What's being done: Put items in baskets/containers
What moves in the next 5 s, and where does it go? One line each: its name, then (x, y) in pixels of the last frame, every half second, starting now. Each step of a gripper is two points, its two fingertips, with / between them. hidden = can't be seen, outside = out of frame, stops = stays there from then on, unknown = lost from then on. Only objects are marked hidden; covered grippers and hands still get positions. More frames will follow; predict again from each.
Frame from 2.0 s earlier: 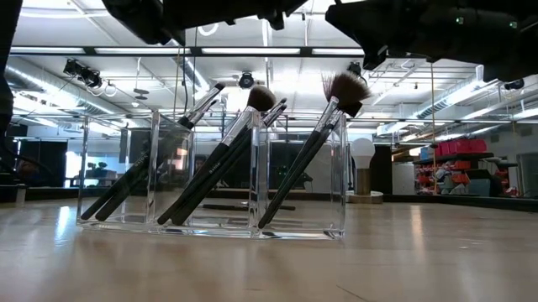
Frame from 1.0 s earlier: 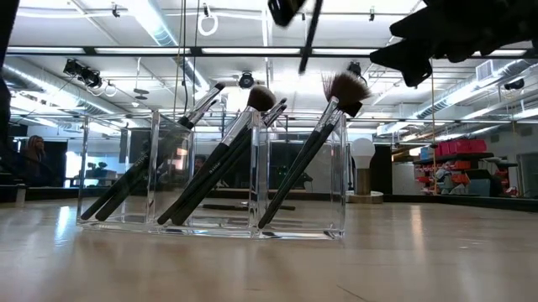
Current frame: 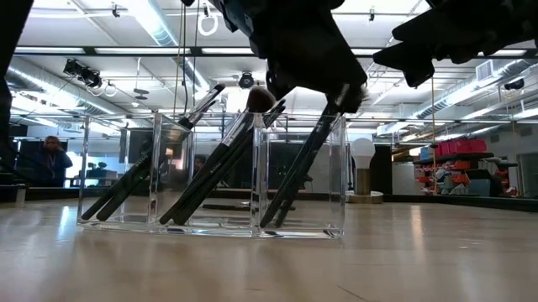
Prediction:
thin black makeup brush: (256, 206) (256, 206) (256, 206) (256, 206) (266, 206) hidden hidden hidden hidden (281, 5) (251, 10)
robot's left gripper: (354, 91)/(359, 79) (308, 8)/outside (223, 100)/(228, 95) (206, 128)/(214, 123) (206, 121)/(213, 116) (206, 120)/(214, 115) (243, 87)/(247, 79) (286, 19)/(284, 2) outside outside outside
robot's right gripper: (393, 38)/(375, 59) (384, 54)/(370, 71) (338, 144)/(345, 149) (275, 181)/(284, 180) (271, 212)/(277, 210) (307, 218)/(308, 218) (318, 125)/(318, 126) (302, 4)/(302, 5) (298, 5)/(298, 6) (297, 18)/(295, 22) (324, 49)/(322, 64)

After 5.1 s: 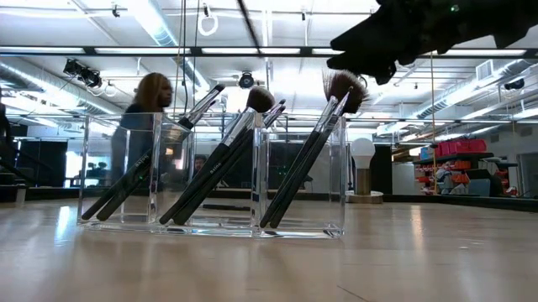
thin black makeup brush: (244, 12) (138, 39) (144, 93) (143, 127) (144, 151) (145, 156) stops
thin black makeup brush: (245, 208) (245, 208) (245, 208) (245, 208) (245, 208) (245, 208) (245, 208) (245, 208) (253, 202) (288, 173) (309, 120)
robot's left gripper: outside outside (180, 75)/(178, 72) (184, 96)/(180, 87) (204, 56)/(187, 24) (175, 89)/(168, 83) (182, 139)/(186, 136) (175, 142)/(182, 135) (176, 141)/(182, 134) (183, 113)/(186, 103) (235, 65)/(240, 57)
robot's right gripper: (332, 48)/(329, 64) (335, 54)/(331, 69) (335, 52)/(330, 68) (335, 52)/(330, 68) (331, 62)/(327, 77) (306, 145)/(311, 150) (278, 192)/(283, 193) (240, 203)/(244, 202) (249, 212)/(250, 211) (282, 208)/(282, 208) (320, 73)/(320, 73)

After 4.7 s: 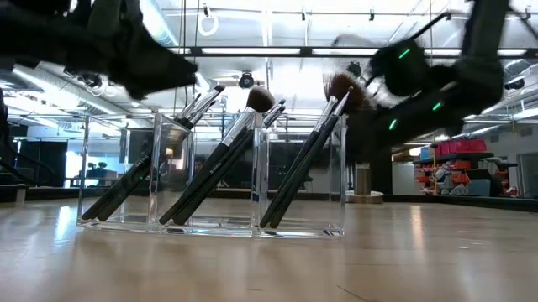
thin black makeup brush: (303, 162) (313, 92) (323, 21) (324, 5) (334, 7) (308, 14) (264, 44) (280, 135) (287, 156) stops
robot's left gripper: (195, 81)/(196, 70) (266, 61)/(271, 52) outside outside outside outside (245, 8)/(243, 4) (259, 71)/(252, 65) (274, 73)/(258, 61) (222, 57)/(219, 55) (232, 73)/(232, 72)
robot's right gripper: (305, 170)/(305, 170) (330, 35)/(329, 35) (337, 13)/(337, 14) (337, 18)/(336, 19) (364, 48)/(354, 61) (397, 41)/(380, 57) stops

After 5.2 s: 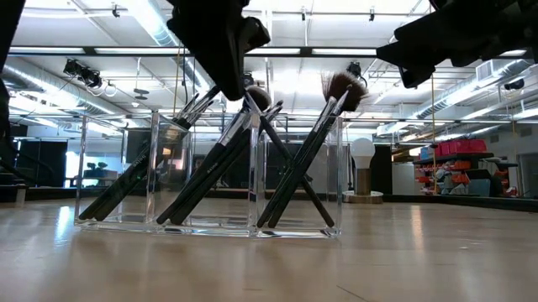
thin black makeup brush: (287, 156) (290, 154) (290, 154) (296, 151) (300, 155) (300, 160) stops
slim pointed makeup brush: (228, 164) (228, 164) (228, 164) (227, 157) (231, 148) (226, 154) stops
slim pointed makeup brush: (226, 160) (226, 160) (226, 160) (224, 154) (228, 143) (225, 149) stops
robot's left gripper: (235, 95)/(235, 95) (262, 96)/(262, 96) (275, 66)/(275, 66) (263, 102)/(263, 102) (331, 73)/(331, 72) (290, 49)/(290, 49) (210, 44)/(210, 43) (191, 60)/(191, 60) (197, 84)/(197, 83) (186, 73)/(186, 73) (156, 73)/(156, 73)
robot's right gripper: (395, 38)/(378, 55) (394, 39)/(378, 56) (394, 40)/(378, 56) (394, 40)/(378, 56) (394, 41)/(378, 57) (392, 59)/(376, 73) (371, 30)/(365, 42) (420, 23)/(419, 25) (426, 42)/(425, 42) (422, 72)/(422, 72) (426, 94)/(425, 95)

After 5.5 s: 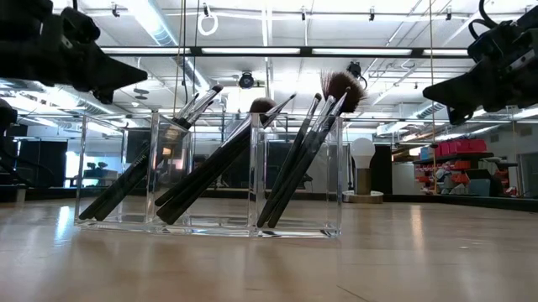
robot's left gripper: (147, 76)/(146, 75) (142, 81)/(142, 81) (144, 83)/(142, 82) (142, 67)/(141, 66) stops
robot's right gripper: (426, 93)/(424, 94) (426, 93)/(424, 94) (427, 92)/(426, 93) (431, 62)/(430, 64) stops

